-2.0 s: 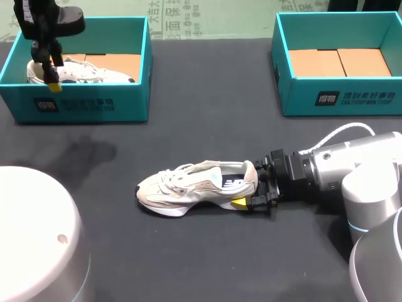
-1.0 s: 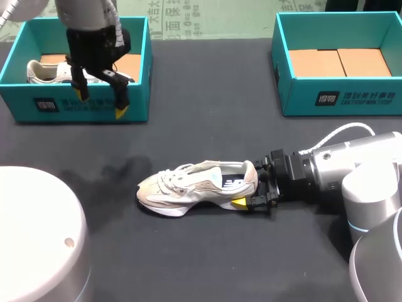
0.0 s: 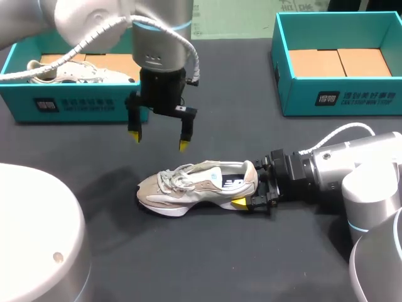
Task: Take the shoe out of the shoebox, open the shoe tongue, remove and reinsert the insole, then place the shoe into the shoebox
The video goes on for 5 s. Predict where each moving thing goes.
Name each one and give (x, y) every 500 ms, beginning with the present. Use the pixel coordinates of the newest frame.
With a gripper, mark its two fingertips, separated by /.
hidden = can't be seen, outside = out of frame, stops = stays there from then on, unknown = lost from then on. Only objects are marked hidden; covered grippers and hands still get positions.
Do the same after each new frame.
robot's left gripper: (142, 138)/(179, 145) (169, 155)/(206, 161) (184, 158)/(220, 164) (187, 162)/(222, 165) (193, 169)/(224, 171) (203, 171)/(225, 173) (204, 175)/(222, 177) (200, 177)/(215, 180) (198, 174)/(211, 178) (200, 174)/(203, 175) (194, 172)/(195, 172)

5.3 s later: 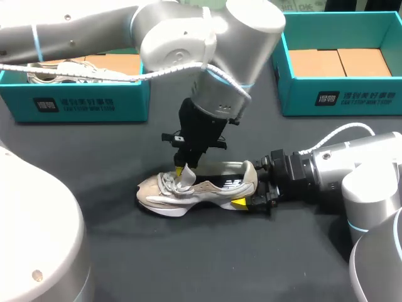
robot's left gripper: (181, 172)/(182, 172) (157, 175)/(158, 175) (147, 180)/(149, 180) (134, 190)/(145, 190) (136, 179)/(151, 179) (138, 151)/(155, 155) (164, 128)/(173, 136) (193, 129)/(193, 129) (200, 126)/(200, 126) (213, 149)/(213, 149) (220, 156)/(220, 156)

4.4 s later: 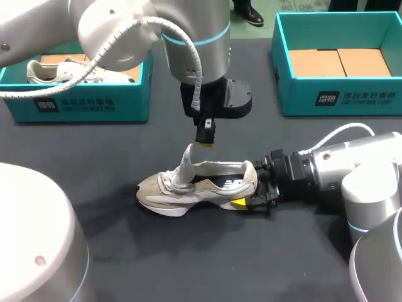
robot's left gripper: (209, 144)/(209, 144) (220, 156)/(220, 156) (224, 162)/(224, 162) (222, 178)/(222, 178) (219, 185)/(219, 185) (212, 192)/(212, 192) (212, 194)/(211, 200) (211, 192)/(211, 202) (211, 187)/(211, 197) (212, 183)/(212, 191) (211, 185)/(211, 187)

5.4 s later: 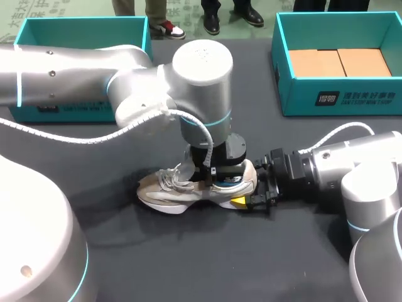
blue and black insole: (198, 183) (197, 179) (197, 175) (200, 171) (211, 169) (213, 171) (213, 171) (213, 171) (213, 171) (214, 171) (218, 168)
robot's left gripper: (209, 180)/(209, 181) (203, 173)/(203, 174) (199, 168)/(199, 169) (206, 165)/(206, 166) (221, 160)/(221, 161) (224, 156)/(227, 169) (223, 156)/(228, 174) (226, 158)/(234, 177) (227, 157)/(235, 175) (230, 157)/(237, 173) (236, 162)/(236, 164)

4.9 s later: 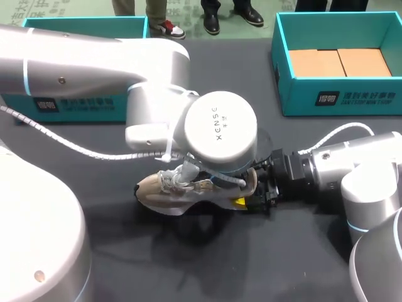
blue and black insole: (217, 169) (221, 165) (227, 164) (235, 161) (249, 155) (266, 131) (264, 127) (243, 111) (226, 94) (222, 76) (212, 75)
robot's left gripper: (234, 161)/(237, 166) (238, 161)/(239, 163) (246, 154)/(246, 155) (259, 149)/(260, 151) (274, 142)/(275, 144) (290, 118)/(290, 119) (286, 114)/(287, 115) (268, 82)/(269, 83) (238, 73)/(238, 74) (231, 50)/(231, 51) (218, 49)/(218, 50)

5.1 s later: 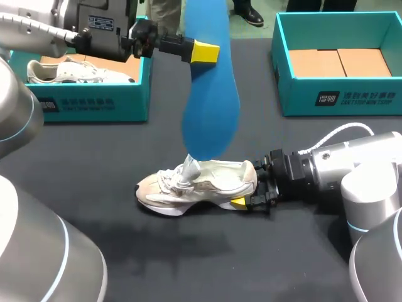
white and beige sneaker: (197, 187) (197, 187) (197, 187) (202, 188) (207, 188) (210, 189) stops
blue and black insole: (210, 75) (207, 71) (203, 85) stops
robot's left gripper: (219, 51)/(219, 52) (217, 41)/(217, 42) (211, 56)/(212, 57) stops
robot's right gripper: (232, 202)/(230, 175) (232, 202)/(230, 175) (232, 202)/(230, 175) (232, 202)/(231, 176) (240, 203)/(240, 176) (246, 203)/(244, 175) (246, 202)/(244, 173) (251, 200)/(249, 171) (255, 198)/(253, 170) (260, 197)/(259, 169) (263, 196)/(262, 168)

